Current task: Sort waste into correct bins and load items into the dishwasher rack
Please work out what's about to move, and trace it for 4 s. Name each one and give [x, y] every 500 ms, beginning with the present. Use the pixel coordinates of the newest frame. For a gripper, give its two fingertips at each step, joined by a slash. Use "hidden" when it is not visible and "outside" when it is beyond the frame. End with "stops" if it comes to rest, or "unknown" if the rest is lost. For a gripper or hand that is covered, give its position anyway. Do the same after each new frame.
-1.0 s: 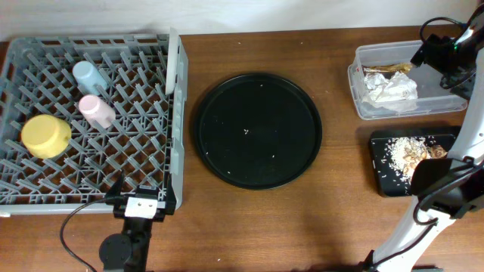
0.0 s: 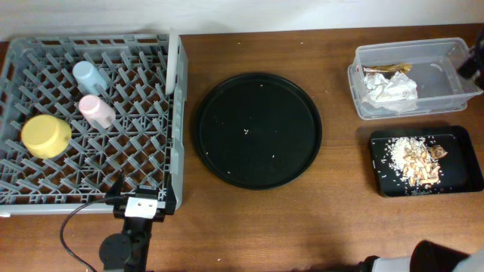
robot's right gripper: [471, 52]/outside outside [371, 155]/[411, 158] [349, 156]/[385, 151] [341, 165]/[382, 161] stops

